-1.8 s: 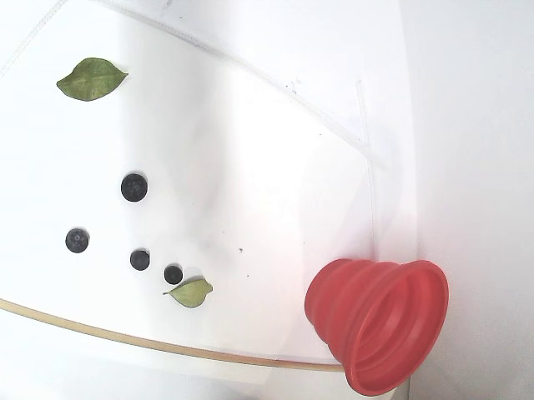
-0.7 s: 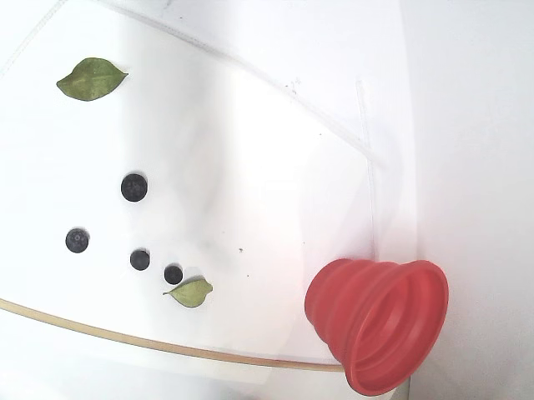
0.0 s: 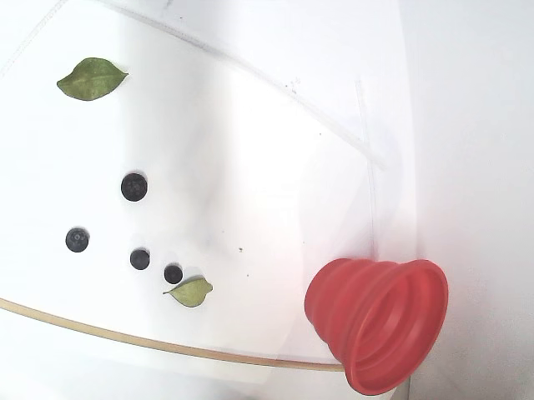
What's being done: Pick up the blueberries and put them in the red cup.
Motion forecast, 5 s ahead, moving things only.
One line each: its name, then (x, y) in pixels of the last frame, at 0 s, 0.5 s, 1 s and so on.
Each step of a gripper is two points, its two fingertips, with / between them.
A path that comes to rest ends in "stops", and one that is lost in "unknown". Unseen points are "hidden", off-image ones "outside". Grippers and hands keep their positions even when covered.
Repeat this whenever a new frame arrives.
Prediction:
black gripper with pink fingertips: outside outside outside outside outside outside outside (277, 392)/(317, 378) (269, 361)/(312, 348) (249, 331)/(293, 320) (215, 321)/(259, 310)

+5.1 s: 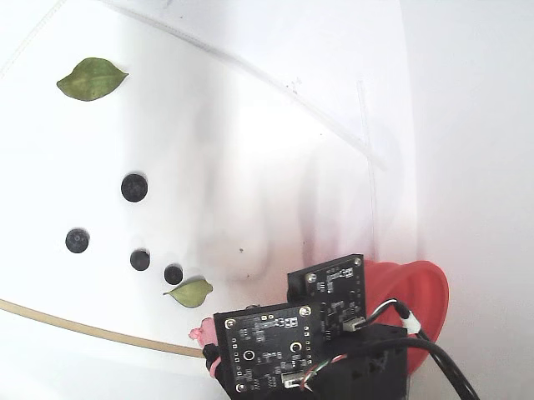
black gripper with pink fingertips: (208, 320)/(251, 308) (190, 320)/(231, 308) (173, 308)/(211, 296) (175, 287)/(212, 277) (171, 288)/(206, 277) (166, 286)/(200, 275) (160, 277)/(193, 267) (159, 278)/(185, 269) (161, 277)/(183, 270) (172, 278)/(195, 271) (183, 278)/(207, 272)

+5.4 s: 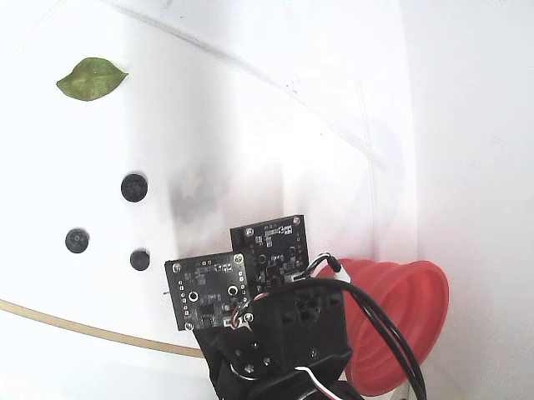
small blueberry: hidden hidden hidden (318, 324) (355, 340) (378, 343) (401, 347) hidden hidden hidden hidden
black gripper with pink fingertips: (192, 278)/(216, 273) (226, 290)/(251, 285) (263, 303)/(288, 299) (304, 320)/(328, 317) (341, 334)/(364, 332) (365, 337)/(387, 338) (389, 340)/(410, 343) (385, 337)/(410, 341) (378, 323)/(404, 326) (350, 310)/(380, 309) (309, 312)/(344, 306)

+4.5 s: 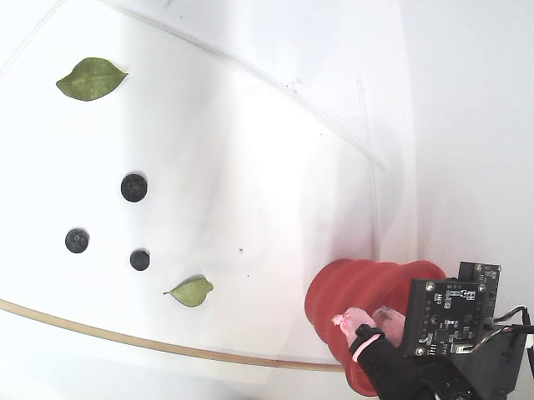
black gripper with pink fingertips: (350, 310)/(380, 309) (309, 312)/(344, 306) (254, 314)/(299, 306) (217, 315)/(262, 304) (180, 316)/(226, 301) (155, 312)/(198, 295) (145, 299)/(183, 284) (136, 290)/(171, 276) (129, 287)/(164, 272) (127, 279)/(160, 267) (127, 270)/(156, 260)

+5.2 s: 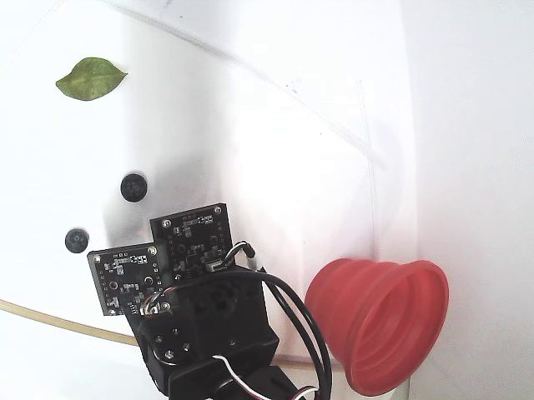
small blueberry: hidden hidden hidden hidden hidden hidden (272, 308) (310, 325) (348, 339) (383, 344) (406, 348)
black gripper with pink fingertips: (127, 267)/(154, 258) (128, 264)/(150, 257) (135, 260)/(158, 253) (154, 261)/(178, 254) (166, 288)/(193, 280) (211, 296)/(238, 290) (256, 304)/(283, 300) (295, 320)/(320, 318) (333, 333)/(357, 333) (370, 337)/(392, 340) (394, 340)/(414, 346)

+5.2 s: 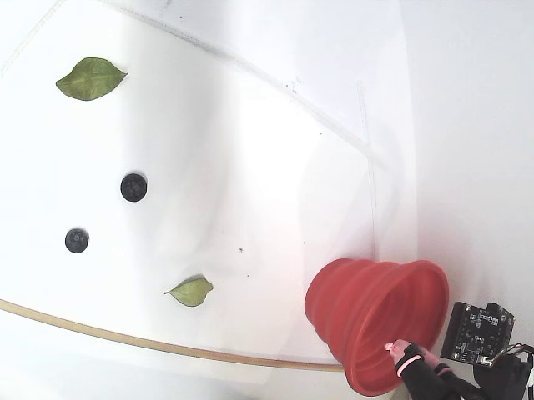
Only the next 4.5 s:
black gripper with pink fingertips: (400, 342)/(420, 348) (393, 330)/(416, 336) (381, 312)/(407, 316) (339, 305)/(372, 305) (291, 299)/(331, 295) (247, 286)/(292, 279) (204, 272)/(252, 263) (162, 268)/(209, 256) (152, 244)/(196, 232) (137, 229)/(177, 217)

